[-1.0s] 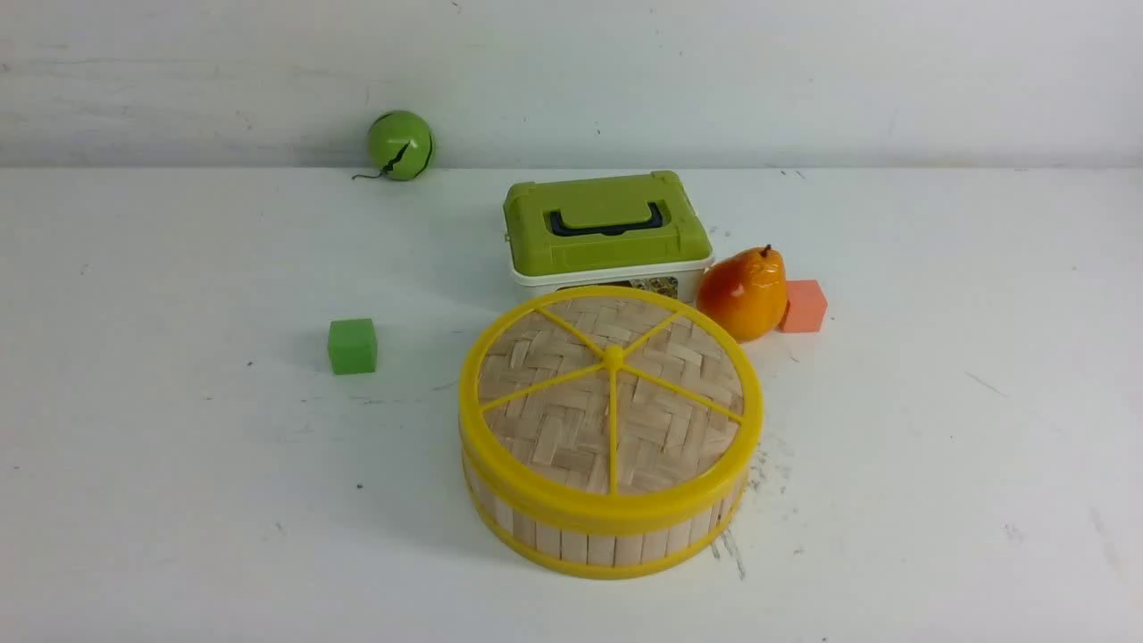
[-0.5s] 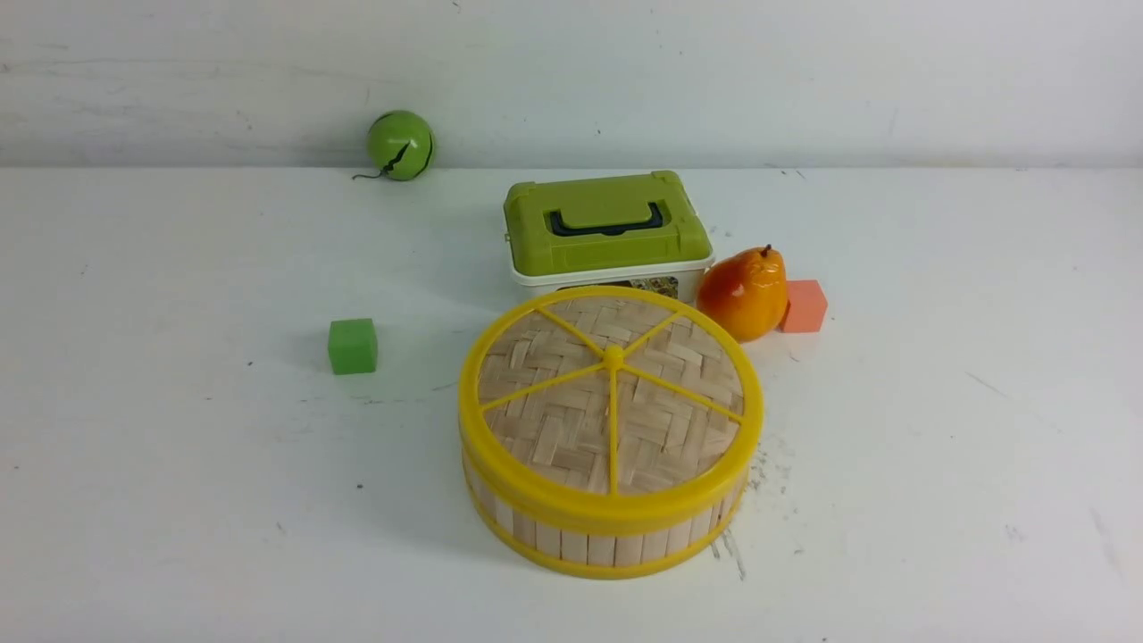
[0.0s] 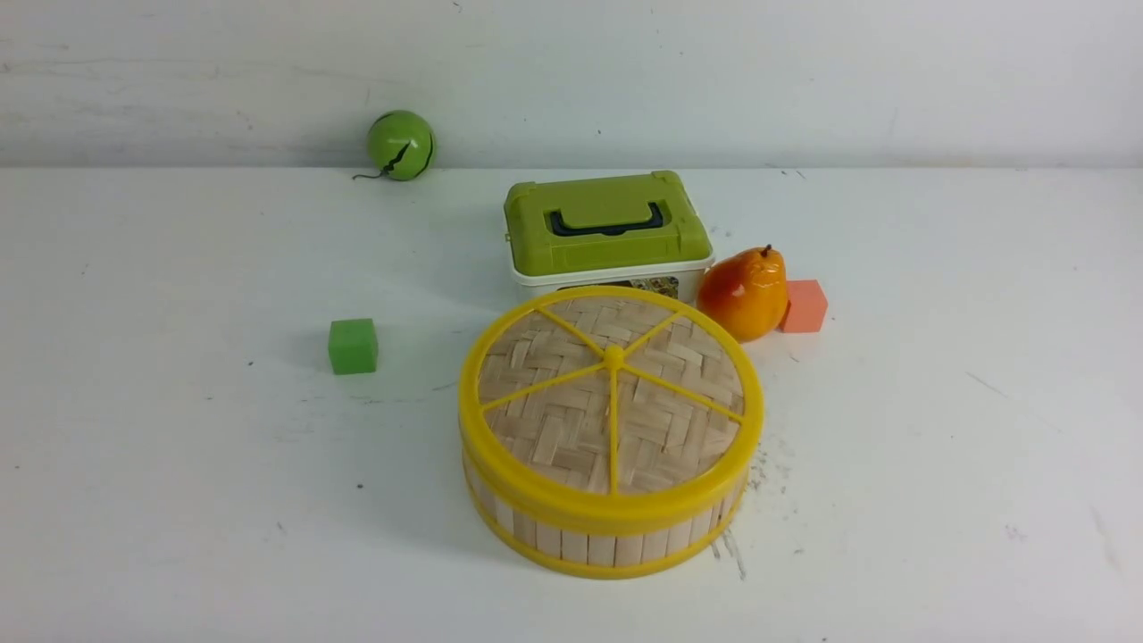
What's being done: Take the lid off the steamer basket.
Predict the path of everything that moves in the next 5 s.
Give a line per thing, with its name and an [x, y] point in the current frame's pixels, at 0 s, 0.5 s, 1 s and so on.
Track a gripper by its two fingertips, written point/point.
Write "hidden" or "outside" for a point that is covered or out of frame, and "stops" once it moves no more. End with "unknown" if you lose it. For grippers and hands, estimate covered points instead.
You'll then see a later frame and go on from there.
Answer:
yellow-rimmed woven steamer lid: [611, 404] [611, 404] [611, 404] [611, 404] [611, 404] [612, 404] [669, 386] [812, 343] [954, 300] [962, 411] [937, 470]
robot's right gripper: outside outside outside outside [1017, 388]/[1018, 386] [701, 342]/[706, 336] [593, 345]/[640, 311] [616, 352]/[628, 344] [858, 185]/[876, 176] [970, 377]/[988, 372] [922, 426]/[950, 420]

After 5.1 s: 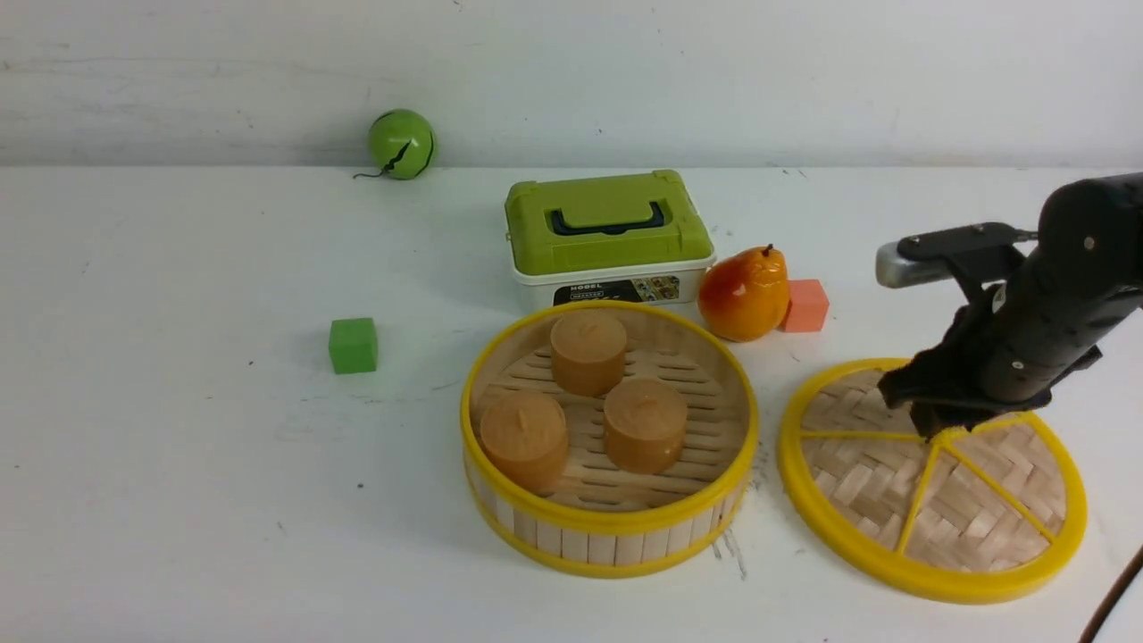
robot's right gripper: [920, 421]/[957, 414] [1078, 233]/[1116, 225] outside outside outside outside outside stops

